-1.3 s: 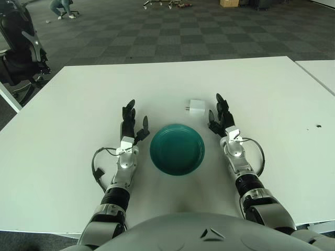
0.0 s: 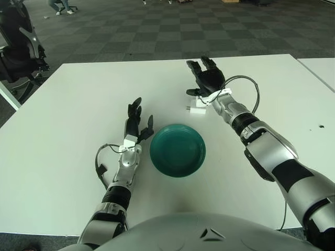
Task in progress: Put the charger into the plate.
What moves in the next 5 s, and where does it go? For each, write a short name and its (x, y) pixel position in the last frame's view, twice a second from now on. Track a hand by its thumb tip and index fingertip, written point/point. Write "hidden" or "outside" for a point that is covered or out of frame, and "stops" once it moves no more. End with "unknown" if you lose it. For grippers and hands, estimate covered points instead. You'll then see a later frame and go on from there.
left robot hand: (152, 115)/(140, 97) (153, 115)/(141, 98) (155, 116)/(142, 98) (156, 116)/(143, 98) (157, 115)/(144, 97) (157, 115)/(144, 96) (157, 115)/(145, 96) (158, 115)/(146, 97) (159, 116)/(147, 98) (155, 118)/(144, 99) (152, 119)/(140, 101)
right robot hand: (186, 92)/(187, 61) (187, 97)/(187, 68) (187, 101)/(187, 75) (187, 106)/(187, 83) (188, 114)/(188, 94) (188, 116)/(189, 97) (189, 116)/(192, 99) (189, 115)/(196, 100) stops

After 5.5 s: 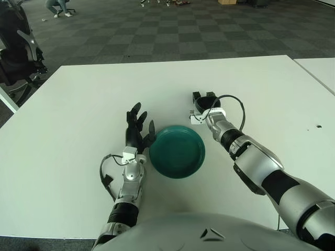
white charger: (200, 108) (205, 107) (204, 96) (182, 117) (176, 147) (175, 155) (174, 154) (172, 152) stops
left robot hand: (152, 120)/(140, 102) (151, 120)/(140, 102) (152, 118)/(139, 101) (153, 116)/(141, 100) (152, 115)/(141, 98) (154, 114)/(140, 97) (156, 113)/(141, 96) (151, 110)/(139, 97) (148, 110)/(138, 97) (149, 112)/(139, 96) (151, 114)/(141, 96)
right robot hand: (192, 117)/(197, 100) (198, 119)/(197, 101) (197, 109)/(195, 90) (183, 133)/(169, 113) (185, 165)/(162, 146) (184, 171)/(162, 153) (182, 170)/(160, 152) (179, 167)/(157, 150) (181, 160)/(158, 139) (185, 148)/(160, 119) (189, 137)/(163, 100)

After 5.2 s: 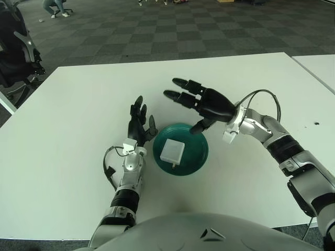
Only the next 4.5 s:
left robot hand: (151, 115)/(141, 96) (150, 115)/(143, 98) (150, 115)/(144, 100) (148, 116)/(143, 100) (144, 116)/(137, 98) (141, 116)/(131, 96) (140, 116)/(126, 94) (140, 118)/(128, 95) (144, 124)/(136, 104) (144, 128)/(137, 109)
right robot hand: (191, 132)/(164, 93) (202, 129)/(184, 92) (213, 126)/(205, 92) (218, 123)/(216, 92) (215, 121)/(215, 94) (212, 119)/(213, 96) (209, 118)/(211, 97) (206, 119)/(209, 98) stops

